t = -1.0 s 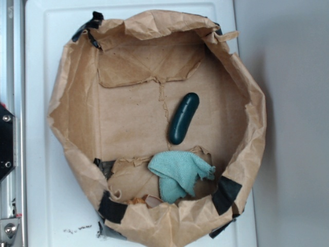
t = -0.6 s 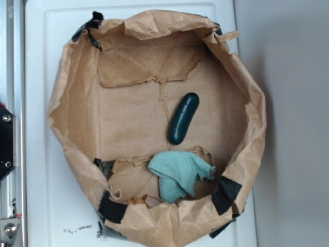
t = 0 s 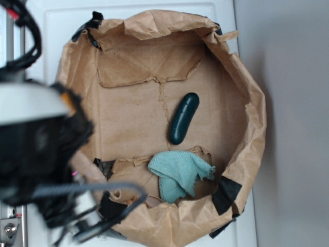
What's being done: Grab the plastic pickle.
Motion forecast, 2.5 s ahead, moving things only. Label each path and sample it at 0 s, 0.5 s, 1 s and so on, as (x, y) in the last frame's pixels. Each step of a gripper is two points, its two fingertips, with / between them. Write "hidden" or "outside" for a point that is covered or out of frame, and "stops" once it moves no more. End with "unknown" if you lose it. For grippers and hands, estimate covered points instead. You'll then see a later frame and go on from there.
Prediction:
black robot gripper: (44, 160)/(77, 129) (106, 136)/(139, 111) (124, 129)/(159, 105) (158, 113)/(193, 97) (162, 111)/(193, 105) (171, 118)/(194, 122)

